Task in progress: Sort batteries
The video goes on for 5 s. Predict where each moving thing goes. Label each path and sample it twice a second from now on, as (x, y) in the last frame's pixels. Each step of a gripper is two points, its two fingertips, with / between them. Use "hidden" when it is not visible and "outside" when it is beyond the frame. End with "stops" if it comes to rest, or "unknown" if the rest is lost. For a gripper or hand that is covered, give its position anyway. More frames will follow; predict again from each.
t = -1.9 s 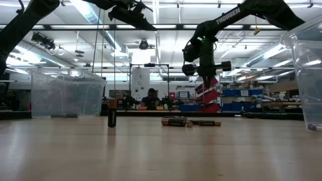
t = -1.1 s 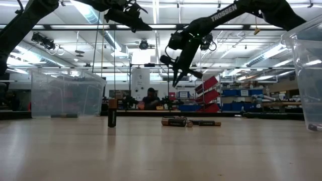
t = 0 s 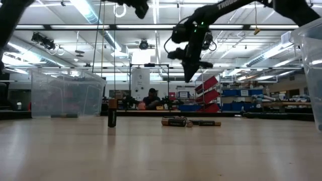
robot's left gripper: outside (132, 7)/(132, 7) (110, 7)/(110, 7) (103, 6)/(103, 6) (102, 16)/(102, 16) (98, 27)/(98, 27) (93, 30)/(93, 30) (91, 28)/(91, 28) (91, 29)/(91, 29) (91, 29)/(91, 29) (91, 25)/(91, 25)
robot's right gripper: (185, 81)/(186, 81) (210, 64)/(210, 64) (221, 81)/(221, 81) (218, 79)/(219, 79) (191, 74)/(191, 74) (176, 42)/(176, 43) (176, 25)/(176, 25) (229, 67)/(229, 67) (238, 82)/(238, 82) (230, 84)/(230, 84) (211, 84)/(211, 84)

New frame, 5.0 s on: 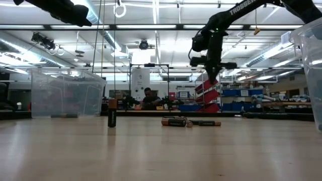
robot's left gripper: (91, 25)/(91, 25) (91, 23)/(91, 23) (91, 24)/(91, 24) (91, 26)/(91, 26) (91, 25)/(91, 25) (91, 25)/(91, 25) (91, 25)/(91, 25) (91, 26)/(91, 26) (91, 29)/(91, 29) (96, 31)/(96, 31) (111, 28)/(111, 28)
robot's right gripper: (211, 84)/(211, 84) (186, 76)/(186, 76) (196, 93)/(196, 93) (194, 95)/(194, 95) (166, 80)/(166, 80) (153, 69)/(153, 69) (199, 57)/(199, 57) (233, 69)/(233, 69) (235, 77)/(235, 77) (230, 51)/(230, 51) (276, 41)/(276, 41)

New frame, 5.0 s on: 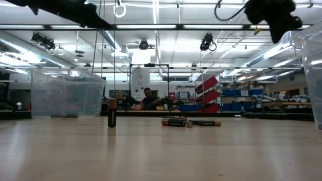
clear plastic bin: (312, 72) (312, 72) (312, 72) (307, 73) (287, 74) (269, 74) stops
silver Energizer battery: (239, 116) (239, 116) (239, 116) (239, 116) (239, 116) (239, 116) (239, 116) (239, 116) (236, 116) (221, 116) (204, 116)
robot's left gripper: (111, 28)/(111, 28) (118, 25)/(118, 25) (123, 20)/(123, 20) (124, 16)/(124, 16) (124, 16)/(124, 16) (124, 15)/(124, 15) (124, 15)/(124, 15) (123, 24)/(123, 24) (120, 27)/(120, 27) (119, 23)/(119, 23) (120, 24)/(120, 24)
robot's right gripper: (276, 41)/(276, 41) (320, 2)/(320, 2) outside outside (251, 59)/(251, 59) (215, 65)/(215, 65) (219, 66)/(219, 66) (228, 96)/(228, 96) (237, 110)/(237, 110) (229, 116)/(229, 116) (216, 100)/(216, 100)

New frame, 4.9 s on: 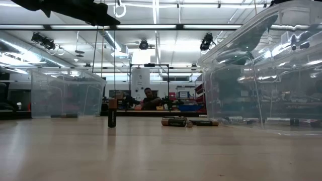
silver Energizer battery: (204, 116) (204, 116) (199, 116) (203, 117) (210, 117) (213, 118) (213, 118) (211, 114) (202, 94) (230, 24) (250, 47)
robot's left gripper: (119, 24)/(119, 24) (122, 29)/(122, 29) (122, 29)/(122, 29) (121, 33)/(121, 33) (120, 37)/(120, 37) (120, 37)/(120, 37) (120, 36)/(120, 36) (120, 37)/(120, 37) (120, 37)/(120, 37) (124, 31)/(124, 31) (138, 16)/(138, 16)
robot's right gripper: (219, 99)/(219, 99) (207, 108)/(207, 108) (197, 116)/(197, 116) (200, 109)/(200, 109) (216, 116)/(215, 116) (217, 123)/(214, 123) (214, 124)/(210, 123) (210, 122)/(210, 122) (199, 95)/(199, 95) (230, 25)/(230, 25) (255, 41)/(252, 46)

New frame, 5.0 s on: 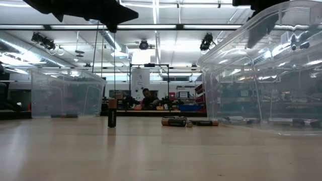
clear plastic bin: (268, 74) (268, 74) (268, 74) (268, 74) (268, 74) (275, 74) (280, 74) stops
silver Energizer battery: (250, 47) (291, 123) (299, 126) (302, 127) (303, 127) (310, 127) (314, 127) stops
robot's left gripper: (138, 16)/(138, 16) (160, 27)/(160, 27) (164, 33)/(164, 33) (179, 54)/(179, 54) (193, 66)/(193, 66) (215, 69)/(215, 69) (230, 66)/(230, 66) (197, 42)/(197, 42) (118, 54)/(118, 54) (107, 85)/(106, 85) (100, 84)/(93, 82)
robot's right gripper: (255, 41)/(252, 46) outside outside outside outside outside outside outside outside outside outside/(206, 3)

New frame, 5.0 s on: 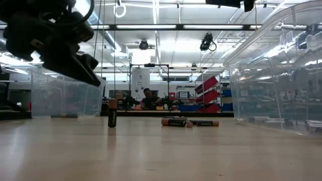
black and copper Duracell battery: (112, 113) (112, 113) (112, 113) (114, 103) (120, 55) (116, 17) (82, 47) (74, 96) (70, 115) stops
robot's left gripper: (100, 84)/(93, 82) (111, 97)/(101, 95) (123, 104)/(114, 101) (121, 109)/(117, 108) (126, 53)/(125, 51) (120, 15)/(120, 14) (85, 44)/(86, 44) (80, 60)/(83, 62) (85, 58)/(90, 59) (106, 37)/(107, 34) (106, 37)/(106, 35)
robot's right gripper: outside/(206, 3) (199, 4)/(202, 7) (199, 4)/(201, 7) (199, 5)/(201, 8) (200, 8)/(202, 10) (200, 8)/(202, 11) (199, 6)/(201, 9) (199, 4)/(201, 7) (198, 6)/(200, 9) outside (173, 38)/(173, 40)

